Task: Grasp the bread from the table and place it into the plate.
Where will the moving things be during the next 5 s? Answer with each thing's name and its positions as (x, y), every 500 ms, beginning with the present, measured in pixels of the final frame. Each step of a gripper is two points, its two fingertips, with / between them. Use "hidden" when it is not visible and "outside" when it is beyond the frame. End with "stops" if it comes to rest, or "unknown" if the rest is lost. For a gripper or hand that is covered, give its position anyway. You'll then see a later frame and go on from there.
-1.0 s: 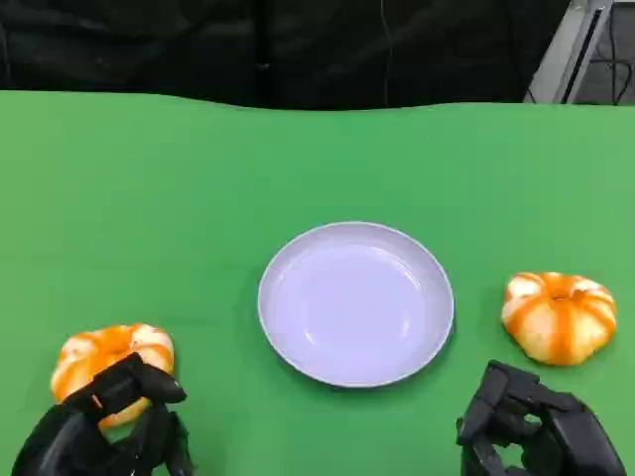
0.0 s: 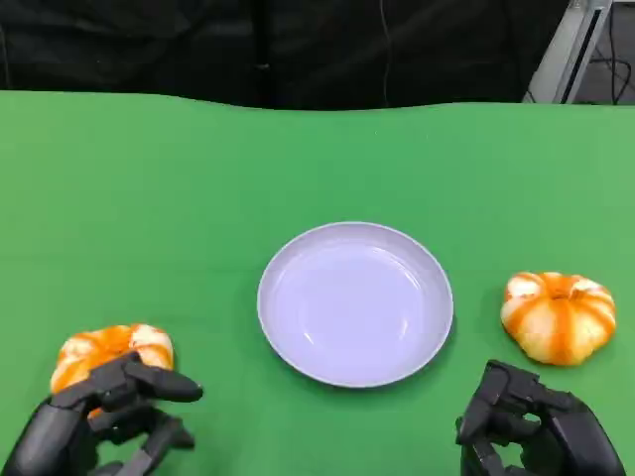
orange-striped bread bun: (113, 374) (113, 374) (113, 374) (113, 374) (114, 369) (112, 368) (116, 366) (123, 356) (137, 325) (213, 272) (292, 258)
left gripper: (179, 423)/(201, 393) (164, 463)/(169, 334) (128, 431)/(135, 307) (128, 434)/(135, 318) (132, 429)/(133, 323) (135, 428)/(132, 326) (139, 421)/(138, 326) (148, 403)/(140, 329) (161, 372)/(150, 301) (233, 321)/(227, 249) (308, 305)/(308, 235)

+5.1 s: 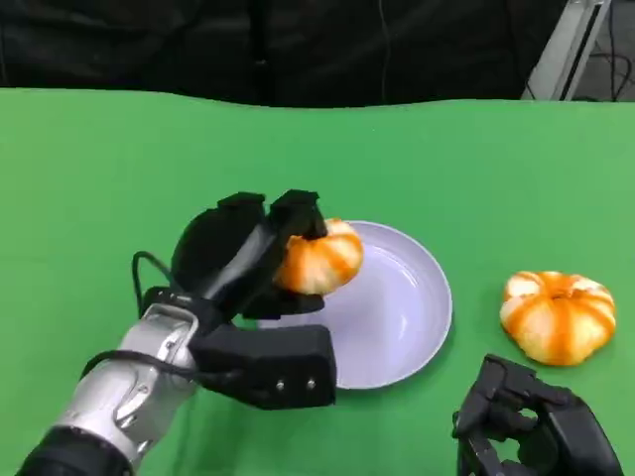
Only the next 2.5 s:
orange-striped bread bun: (307, 258) (339, 288) (353, 306) (352, 327) stops
left gripper: (322, 303)/(323, 234) (354, 330)/(358, 264) (342, 343)/(375, 278) (352, 337)/(368, 238) (300, 308)/(320, 239) (197, 347)/(198, 341)

